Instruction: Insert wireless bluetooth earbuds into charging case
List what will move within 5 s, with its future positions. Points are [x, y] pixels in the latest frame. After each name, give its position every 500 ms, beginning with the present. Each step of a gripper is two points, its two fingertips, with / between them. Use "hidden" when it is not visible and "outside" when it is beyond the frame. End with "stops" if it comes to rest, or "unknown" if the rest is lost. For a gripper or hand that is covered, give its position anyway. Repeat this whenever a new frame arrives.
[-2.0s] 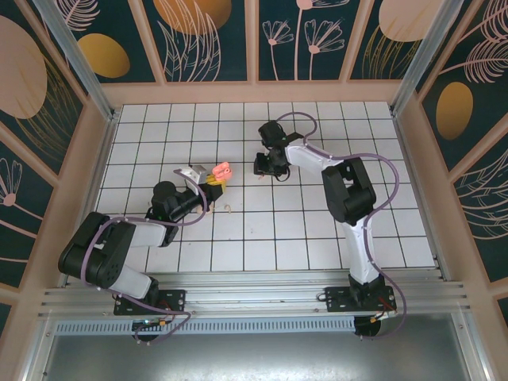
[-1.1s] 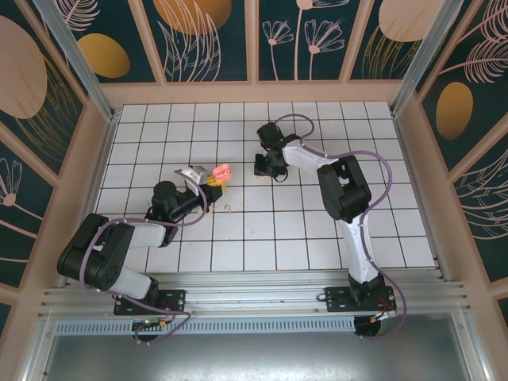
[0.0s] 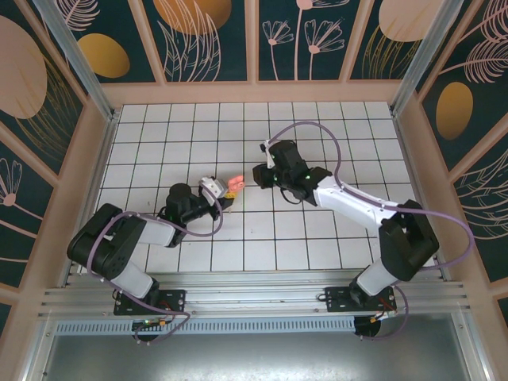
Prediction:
robot's right gripper: [255, 171]/[259, 170] [244, 175]/[249, 173] [238, 180]/[243, 178] [234, 180]/[239, 178] [231, 182]/[239, 179] [232, 172]/[243, 169] [237, 170]/[257, 166] [236, 181]/[255, 177] [236, 180]/[254, 177] [235, 178]/[253, 175] [242, 170]/[253, 168]

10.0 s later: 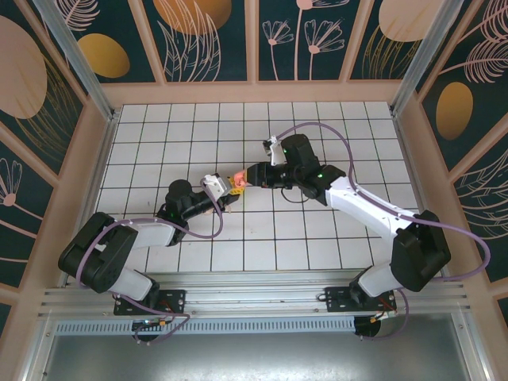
pink charging case: [241, 178] [247, 178] [247, 176] [246, 176] [246, 176] [246, 176] [246, 177] [247, 178] [247, 179] [250, 183] [250, 187]
pink earbud: [244, 178] [251, 179] [248, 178] hidden hidden [247, 178] hidden hidden hidden [252, 185] [252, 188]
robot's left gripper: [241, 182]/[243, 186] [248, 183]/[250, 186] [249, 182]/[251, 186] [249, 181]/[250, 185] [248, 183]/[250, 186] [248, 182]/[250, 186] [248, 183]/[250, 186] [248, 185]/[250, 188] [248, 184]/[250, 188] [249, 186]/[250, 191] [249, 190]/[250, 195]
robot's right gripper: [244, 176]/[249, 176] [252, 178]/[256, 176] [247, 177]/[251, 176] [244, 177]/[247, 175] [245, 180]/[248, 179] [245, 178]/[249, 175] [242, 179]/[244, 177] [244, 181]/[246, 180] [243, 180]/[247, 178] [253, 169]/[258, 165] [263, 179]/[267, 170]

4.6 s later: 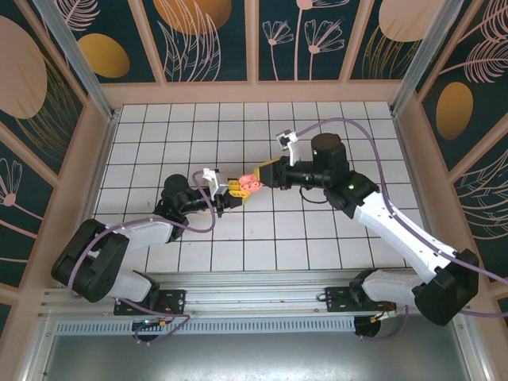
pink charging case: [250, 183] [250, 187] [249, 191] [249, 192] [249, 192] [249, 193] hidden hidden hidden hidden [253, 194]
pink earbud: [252, 185] [252, 189] [252, 194] hidden hidden hidden hidden hidden hidden hidden [256, 196]
robot's left gripper: [249, 187]/[250, 191] [249, 191]/[250, 195] [248, 195]/[249, 199] stops
robot's right gripper: [254, 170]/[259, 166] [263, 178]/[267, 169] [255, 189]/[257, 179] [248, 204]/[247, 194] [245, 202]/[244, 192] [246, 201]/[245, 194] [244, 199]/[244, 194] [245, 202]/[244, 192] [254, 205]/[255, 182] [255, 208]/[254, 180] [258, 211]/[258, 189]

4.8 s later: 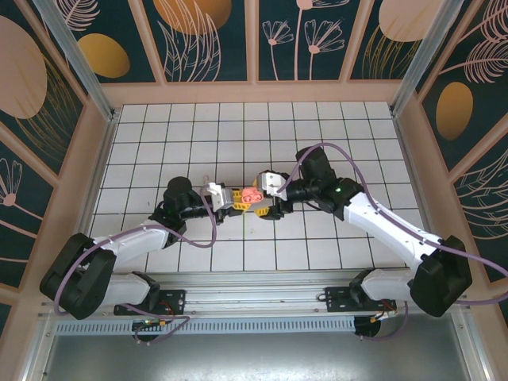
pink charging case: [252, 194] [254, 193] [256, 191] [259, 188] [264, 177] [273, 170] [291, 176] [294, 179] [292, 186] stops
robot's left gripper: [250, 197]/[251, 202] [253, 189]/[254, 193] [256, 192]/[257, 196] [256, 193]/[257, 198] [256, 189]/[257, 193] [271, 173]/[273, 174] [290, 178]/[292, 177] [293, 184]/[296, 183] [292, 189]/[296, 187] [288, 192]/[296, 190] [273, 184]/[283, 183]
robot's right gripper: [254, 210]/[253, 186] [266, 216]/[266, 195] [264, 206]/[267, 179] [261, 205]/[260, 182] [268, 211]/[268, 191] [295, 156]/[310, 148] [308, 159]/[324, 159] [308, 163]/[323, 163] stops

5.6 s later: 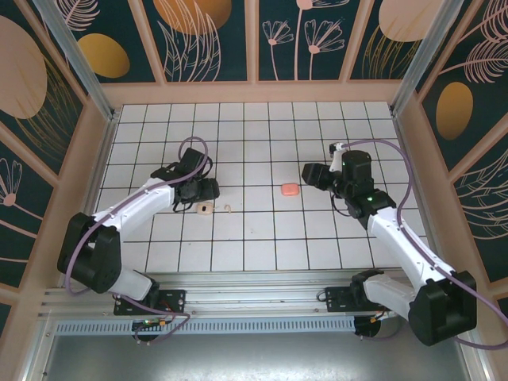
beige charging case: [205, 208] hidden hidden hidden hidden [214, 193] [213, 194] [212, 194] [212, 193] [218, 189] [235, 178]
robot's left gripper: [196, 194]/[214, 190] [193, 212]/[212, 209] [195, 212]/[211, 211] [197, 204]/[210, 204] [203, 195]/[215, 198] [209, 193]/[219, 200] [209, 192]/[218, 200] [208, 191]/[218, 199] [208, 190]/[217, 198] [207, 187]/[222, 200] [213, 183]/[225, 196]
robot's right gripper: [304, 168]/[317, 168] [303, 168]/[316, 169] [302, 167]/[315, 168] [296, 170]/[308, 171] [268, 175]/[276, 174] [238, 181]/[244, 179] [218, 187]/[223, 185] [214, 196]/[219, 194] [213, 195]/[216, 194] [226, 187]/[228, 186] [242, 179]/[244, 176]

